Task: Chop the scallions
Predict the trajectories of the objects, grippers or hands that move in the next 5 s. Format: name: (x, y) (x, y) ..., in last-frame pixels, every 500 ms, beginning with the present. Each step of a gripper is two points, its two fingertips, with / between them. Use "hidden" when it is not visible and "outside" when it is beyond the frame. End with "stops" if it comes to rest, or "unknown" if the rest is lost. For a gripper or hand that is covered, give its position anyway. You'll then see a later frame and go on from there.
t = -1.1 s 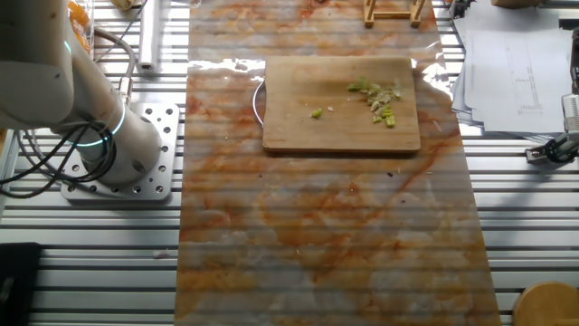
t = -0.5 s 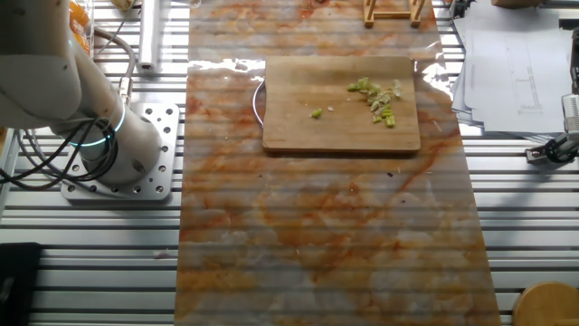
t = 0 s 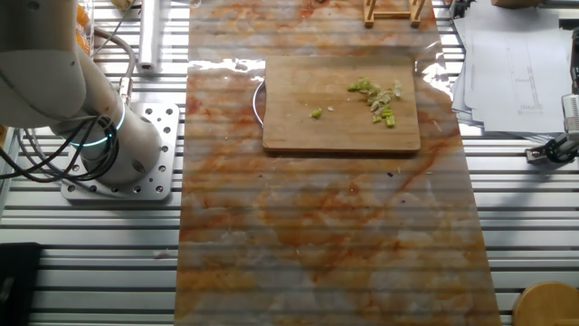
steel cleaver: hidden hidden hidden hidden hidden (387, 0) (384, 1) (382, 3) (380, 5) stops
wooden knife rack: (394, 6) (394, 6) (394, 6) (394, 7) (394, 9) (394, 14) (394, 15) (392, 18) stops
gripper: outside outside outside outside outside/(385, 0) (382, 9)/(382, 10) (380, 14)/(380, 14) (373, 20)/(373, 20) stops

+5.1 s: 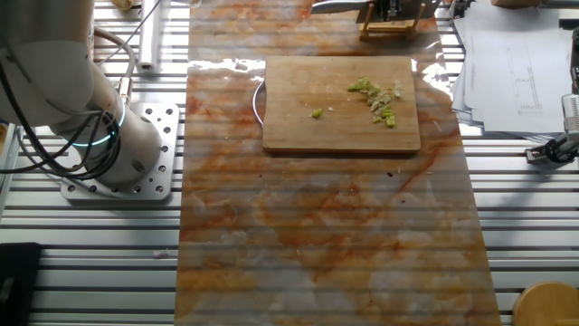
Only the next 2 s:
gripper: (376, 22)/(376, 22) (375, 19)/(376, 26) (372, 8)/(373, 15) outside/(373, 7) (365, 30)/(365, 31)

